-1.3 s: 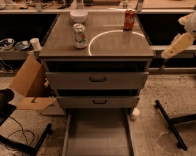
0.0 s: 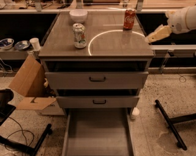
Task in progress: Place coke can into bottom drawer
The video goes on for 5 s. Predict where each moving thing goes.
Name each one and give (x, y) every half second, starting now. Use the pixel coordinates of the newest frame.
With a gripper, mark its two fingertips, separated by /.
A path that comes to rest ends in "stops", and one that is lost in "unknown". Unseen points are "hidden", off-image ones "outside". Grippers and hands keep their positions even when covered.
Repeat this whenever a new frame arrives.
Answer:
red Coca-Cola can: (129, 19) (129, 19) (129, 19) (129, 19) (129, 19) (129, 19) (129, 19) (129, 19) (128, 19) (131, 17) (141, 16)
robot gripper with yellow fingers: (145, 41)/(154, 32) (136, 32)/(145, 25) (126, 25)/(135, 19) (118, 21)/(129, 14) (115, 21)/(130, 13) (115, 21)/(134, 13) (118, 19)/(134, 12) (122, 15)/(131, 11) (123, 14)/(130, 11) (125, 13)/(132, 8) (135, 10)/(142, 6)

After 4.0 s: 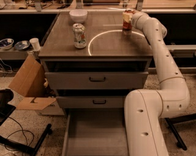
red Coca-Cola can: (128, 19) (131, 17) (141, 16) (150, 15) hidden hidden hidden (184, 73) (172, 84) (169, 89) (165, 99)
robot gripper with yellow fingers: (123, 14)/(130, 11) (125, 13)/(132, 8) (135, 10)/(142, 6) (145, 8)/(151, 4) outside outside outside (177, 68)/(190, 63) (165, 80)/(179, 74) (162, 85)/(177, 80) (158, 95)/(173, 90)

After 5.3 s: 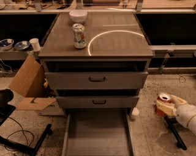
red Coca-Cola can: (163, 105) (155, 110) (147, 116) (139, 119) (129, 119) (120, 118) (113, 121) (112, 122) (109, 125) (107, 130) (105, 134)
robot gripper with yellow fingers: (156, 102)/(170, 95) (150, 108)/(161, 101) (143, 113)/(153, 107) (135, 118)/(144, 111) (126, 118)/(134, 111) (116, 119)/(124, 111) (109, 122)/(116, 114) (108, 123)/(115, 115) (105, 127)/(112, 118) (104, 132)/(109, 122) (102, 138)/(106, 127)

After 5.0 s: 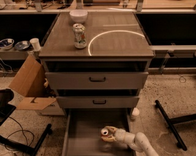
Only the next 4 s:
robot gripper with yellow fingers: (102, 138)/(106, 127) (102, 138)/(106, 127) (102, 136)/(106, 125) (103, 137)/(108, 123) (106, 140)/(112, 122) (109, 144)/(117, 120) (121, 149)/(131, 122) (124, 153)/(134, 123) (127, 155)/(138, 124)

